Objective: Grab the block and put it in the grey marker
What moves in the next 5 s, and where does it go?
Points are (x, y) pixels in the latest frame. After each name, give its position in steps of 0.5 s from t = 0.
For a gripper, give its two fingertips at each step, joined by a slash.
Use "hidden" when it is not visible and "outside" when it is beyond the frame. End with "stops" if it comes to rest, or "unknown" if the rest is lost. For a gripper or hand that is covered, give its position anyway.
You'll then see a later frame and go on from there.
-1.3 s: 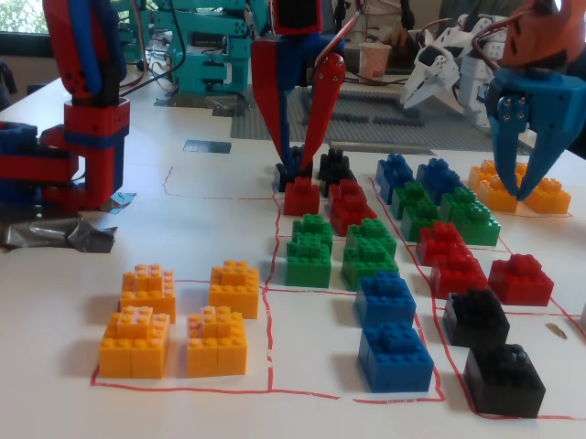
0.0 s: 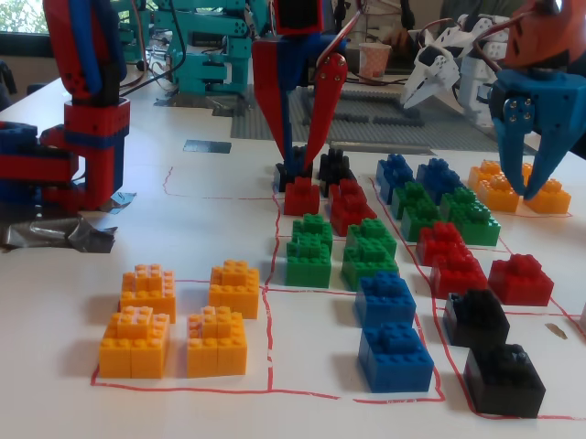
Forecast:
green block: (309, 262) (309, 262) (309, 262) (309, 262) (309, 262) (309, 262) (307, 262) (297, 258) (287, 236) (297, 156) (288, 84)
left gripper: (291, 172)/(303, 170) (285, 178)/(299, 177) (271, 192)/(304, 192) (247, 217)/(324, 220) (247, 233)/(334, 236) (255, 244)/(340, 249) (256, 256)/(338, 262) (257, 257)/(325, 265) (263, 236)/(314, 244) (282, 160)/(320, 156) (281, 92)/(307, 77)
right gripper: (521, 195)/(528, 199) (555, 203)/(563, 208) (576, 209)/(583, 213) outside outside outside outside outside outside outside (538, 206)/(575, 191)

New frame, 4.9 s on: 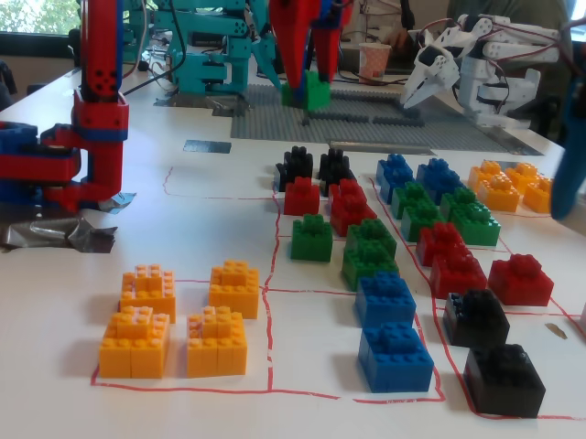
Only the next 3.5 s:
green block: (306, 91) (242, 82) (212, 112) (202, 127) (202, 133) stops
white block: (584, 207) (528, 165) (516, 138) (515, 138) (510, 141) (509, 152) stops
left gripper: (298, 99)/(326, 85) (238, 91)/(256, 73) (211, 123)/(224, 104) (201, 134)/(214, 117) (201, 124)/(216, 111) (216, 104)/(227, 98) (256, 89)/(263, 85) (291, 103)/(298, 100)
right gripper: (558, 219)/(584, 203) (497, 170)/(549, 156) (492, 140)/(536, 134) (493, 142)/(532, 136) (489, 143)/(526, 137) (490, 156)/(526, 150) (478, 146)/(535, 153) (492, 120)/(530, 125)

